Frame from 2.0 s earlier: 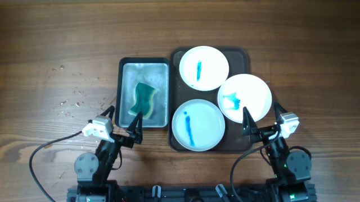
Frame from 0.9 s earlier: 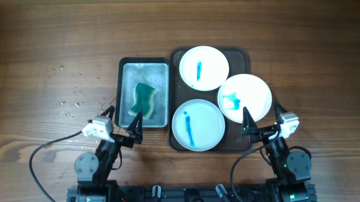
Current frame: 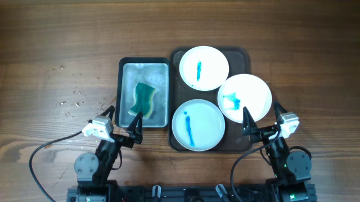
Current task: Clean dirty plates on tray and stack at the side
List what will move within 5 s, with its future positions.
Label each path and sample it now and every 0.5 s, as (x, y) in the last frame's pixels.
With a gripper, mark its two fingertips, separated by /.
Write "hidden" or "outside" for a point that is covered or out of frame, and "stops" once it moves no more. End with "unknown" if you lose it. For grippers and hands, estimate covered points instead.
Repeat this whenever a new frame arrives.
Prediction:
green and yellow sponge: (143, 100) (143, 100) (143, 100) (143, 100) (143, 100) (143, 101) (141, 101) (140, 102) (141, 102) (139, 101) (142, 89)
robot's left gripper: (114, 107)/(140, 112) (115, 107)/(139, 112) (115, 103)/(139, 107) (116, 90)/(140, 79) (129, 103)/(150, 96) (142, 108)/(142, 108) (136, 88)/(152, 85) (137, 92)/(148, 89) (136, 98)/(145, 96) (140, 94)/(140, 94) (142, 83)/(142, 83)
robot's right gripper: (245, 107)/(273, 101) (241, 109)/(269, 101) (239, 104)/(268, 89) (227, 66)/(254, 62) (222, 82)/(243, 81) (221, 86)/(240, 85) (221, 86)/(240, 85) (221, 87)/(240, 87) (229, 97)/(249, 100) (223, 115)/(233, 116) (219, 122)/(227, 123)

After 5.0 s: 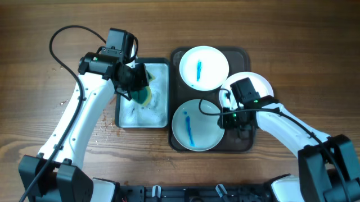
green and yellow sponge: (142, 89) (176, 94) (195, 112) (196, 114) (197, 116) (202, 114) (207, 112) (200, 112) (183, 114) (187, 114) (191, 114)
pale blue-grey plate: (198, 125) (195, 120) (195, 119) (195, 118) (196, 117) (197, 113) (199, 109) (198, 109) (196, 112) stops
white plate with blue stripe: (204, 68) (204, 68) (204, 68) (204, 67) (205, 66) (206, 64) (208, 61) stops
robot's left gripper: (142, 83)/(142, 83) (180, 89)/(180, 89) (196, 109)/(196, 109) (180, 105)/(180, 105) (204, 112)/(204, 112) (179, 119)/(179, 119) (199, 99)/(199, 99) (216, 112)/(216, 112) (180, 107)/(180, 107) (194, 98)/(194, 98) (218, 110)/(218, 110)
robot's right gripper: (219, 122)/(227, 123) (219, 119)/(220, 119) (219, 119)/(220, 119) (219, 119)/(219, 119) (220, 120)/(220, 120) stops

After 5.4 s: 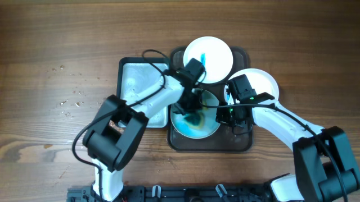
green and yellow sponge: (193, 114) (178, 99) (139, 100) (138, 107) stops
pale blue-grey plate: (196, 113) (195, 113) (194, 113) (203, 103) (161, 82) (143, 84) (145, 87) (144, 85) (144, 84) (144, 84) (149, 82)
robot's left gripper: (193, 111)/(194, 111) (177, 96)/(177, 96) (137, 94)/(138, 94) (123, 93)/(138, 86) (89, 84)/(111, 67) stops
robot's right gripper: (220, 120)/(220, 120) (220, 120)/(220, 120) (219, 114)/(219, 114) (229, 97)/(230, 97) (185, 72)/(185, 72) (166, 70)/(166, 69) (164, 72)/(165, 72) (160, 67)/(161, 67) (160, 67)/(160, 67) (160, 67)/(160, 67) (171, 70)/(171, 70)

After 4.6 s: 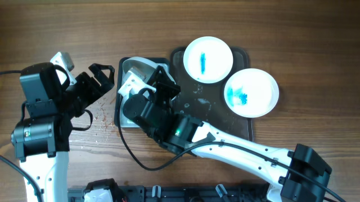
pale blue-grey plate: (144, 84) (150, 81) (150, 78) (166, 69) (213, 45) (310, 61) (295, 86) (277, 82) stops
white plate with blue blotch: (251, 93) (251, 93) (251, 93) (251, 93) (251, 93) (251, 93) (251, 93) (248, 93) (238, 93) (221, 98) (207, 108)
robot's left gripper: (90, 86)/(112, 69) (90, 86)/(112, 69) (90, 86)/(112, 69) (90, 86)/(112, 69) (90, 86)/(112, 69) (90, 86)/(112, 69) (90, 86)/(112, 69) (90, 86)/(112, 69) (90, 86)/(112, 69) (90, 86)/(112, 69) (127, 106)/(145, 98)
robot's right gripper: (160, 67)/(160, 67) (175, 68)/(175, 68) (166, 62)/(166, 62) (166, 66)/(167, 66) (220, 51)/(220, 51) (345, 90)/(345, 90) (304, 102)/(304, 102) (280, 84)/(293, 90) (270, 103)/(270, 103) (235, 115)/(235, 115) (232, 90)/(241, 89)

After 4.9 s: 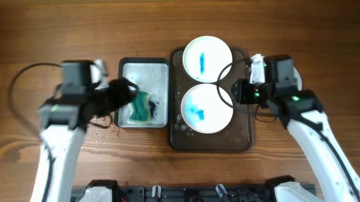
green and yellow sponge: (139, 107) (139, 108) (139, 107) (138, 104) (138, 102) (143, 91) (186, 97) (197, 105) (195, 106) (201, 103) (202, 100)
robot's left gripper: (120, 98)/(137, 89) (142, 116)/(142, 116) (132, 95)/(144, 91) (128, 95)/(143, 90) (138, 109)/(138, 109) (138, 85)/(138, 85) (196, 92)/(196, 92) (189, 105)/(189, 105) (204, 102)/(205, 102) (184, 111)/(184, 111) (206, 100)/(206, 100)
robot's right gripper: (231, 87)/(239, 87) (232, 94)/(241, 94) (233, 95)/(241, 95) (233, 96)/(241, 97) (234, 104)/(244, 105) (228, 106)/(236, 107) (230, 109)/(230, 109) (230, 109)/(230, 109) stops

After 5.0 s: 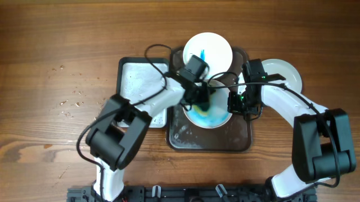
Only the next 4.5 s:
green and yellow sponge: (202, 100) (211, 114) (191, 111) (197, 97) (176, 100) (154, 103) (143, 105) stops
white plate with blue blotch: (208, 104) (209, 108) (206, 109) (207, 102) (208, 104) (209, 107) (209, 108) (166, 83) (156, 75) (158, 75)
robot's left gripper: (206, 100)/(206, 100) (214, 117)/(214, 117) (188, 111)/(188, 111) (201, 96)/(201, 96) (206, 113)/(206, 113) (152, 94)/(152, 94) (121, 98)/(145, 87) (93, 100)/(118, 83) stops
robot's right gripper: (231, 111)/(231, 111) (232, 111)/(232, 111) (230, 111)/(230, 111) (230, 110)/(230, 111) (231, 111)/(231, 111) (231, 111)/(231, 111) (234, 102)/(234, 102) (183, 69)/(183, 69) (172, 61)/(172, 61) (170, 58)/(170, 57)

